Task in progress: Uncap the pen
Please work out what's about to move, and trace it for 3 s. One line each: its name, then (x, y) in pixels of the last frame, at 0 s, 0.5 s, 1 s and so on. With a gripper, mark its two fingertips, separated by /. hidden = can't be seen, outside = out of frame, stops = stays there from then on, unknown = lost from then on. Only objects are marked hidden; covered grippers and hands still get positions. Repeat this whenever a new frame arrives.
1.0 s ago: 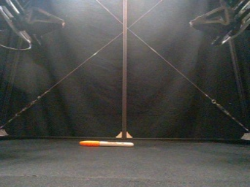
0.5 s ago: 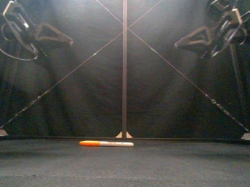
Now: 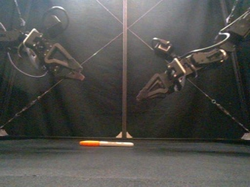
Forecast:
marker pen with orange cap: (106, 144) (106, 144) (106, 144) (106, 130) (106, 119) (105, 117) (108, 112)
robot's left gripper: (79, 76)/(75, 66) (79, 77)/(75, 67) (78, 85)/(74, 77) (85, 97)/(80, 92) (88, 109)/(85, 107) (87, 111)/(84, 110) (88, 104)/(85, 103)
robot's right gripper: (135, 97)/(136, 101) (124, 126)/(127, 127) (125, 136)/(127, 136) (126, 117)/(126, 117) (124, 110)/(124, 111) (124, 110)/(124, 111) (135, 100)/(135, 101)

